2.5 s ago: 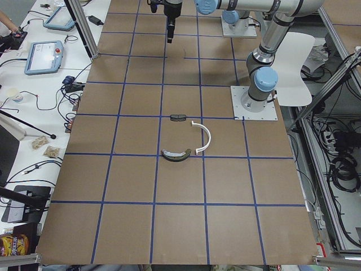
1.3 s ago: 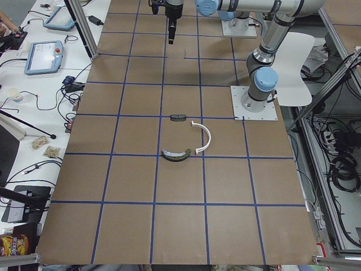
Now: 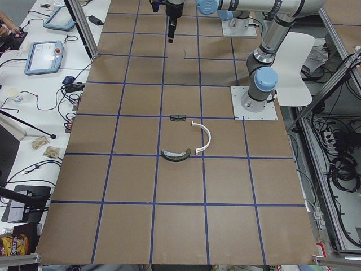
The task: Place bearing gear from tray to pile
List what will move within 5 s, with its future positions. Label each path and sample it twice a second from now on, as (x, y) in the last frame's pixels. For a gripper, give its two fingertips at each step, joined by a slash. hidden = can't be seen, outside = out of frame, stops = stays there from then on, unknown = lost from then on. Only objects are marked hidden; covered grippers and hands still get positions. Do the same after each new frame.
small black bearing gear: hidden hidden hidden hidden hidden hidden (165, 28) (170, 43) (173, 52) (174, 57) (174, 57)
robot's right gripper: outside outside outside outside outside (164, 11)/(165, 9) (166, 30)/(167, 28) (172, 46)/(172, 44) (177, 56)/(178, 54) (177, 57)/(177, 53) (166, 34)/(168, 27)

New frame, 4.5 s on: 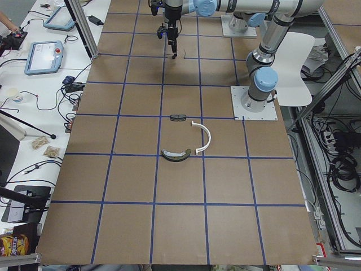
small black bearing gear: (174, 57) (174, 57) (174, 57) (174, 57) (174, 57) (174, 58) (174, 59) (174, 59) (173, 58) (173, 58) (169, 66)
robot's left gripper: (170, 45)/(172, 34) (166, 46)/(166, 33) (161, 46)/(160, 35) (166, 53)/(165, 44) (174, 60)/(172, 52) (177, 61)/(176, 53) (174, 61)/(173, 53) (175, 63)/(175, 56) (175, 61)/(174, 58) (173, 59)/(173, 57) (170, 67)/(170, 64)
robot's right gripper: (177, 57)/(177, 52) (166, 34)/(167, 27) (165, 7)/(168, 1) outside outside outside outside outside outside outside outside

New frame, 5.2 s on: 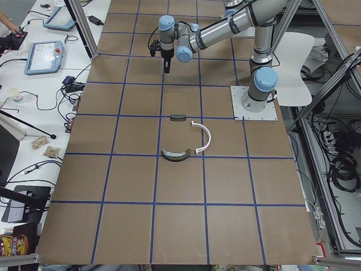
small black bearing gear: (167, 72) (169, 94) (171, 116) (175, 124) (177, 126) stops
small black bearing gear: hidden hidden (163, 37) (168, 45) (173, 52) hidden hidden (177, 59) stops
robot's left gripper: (168, 74)/(169, 70) (169, 92)/(169, 89) (172, 117)/(173, 112) (175, 124)/(175, 119) (171, 122)/(172, 109) (166, 99)/(167, 88) (168, 81)/(167, 70) (170, 66)/(168, 55) (174, 56)/(171, 47) (178, 62)/(176, 55) (179, 62)/(177, 55)
robot's right gripper: outside (160, 14)/(161, 13) (162, 34)/(164, 33) (169, 49)/(170, 47) (175, 56)/(177, 54) (174, 57)/(177, 54) (164, 38)/(169, 32) (170, 4)/outside outside outside outside

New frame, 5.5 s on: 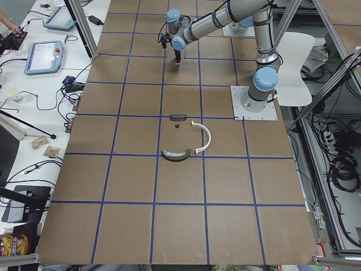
small black bearing gear: (178, 61) (175, 63) (171, 65) (168, 68) (168, 90) (169, 115) (173, 120) (177, 125) (179, 128) stops
robot's left gripper: (179, 63)/(177, 55) (178, 61)/(177, 58) (175, 61)/(175, 58) (169, 68)/(169, 65) (165, 94)/(165, 91) (169, 116)/(169, 112) (172, 123)/(173, 120) (177, 128)/(177, 125) (179, 129)/(180, 125) (178, 131)/(179, 124) (166, 117)/(168, 104)

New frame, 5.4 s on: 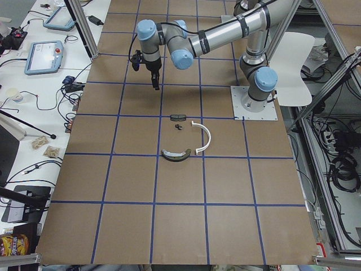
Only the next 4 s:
robot's left gripper: (158, 89)/(158, 77) (159, 57)/(159, 45) (168, 41)/(168, 29) stops

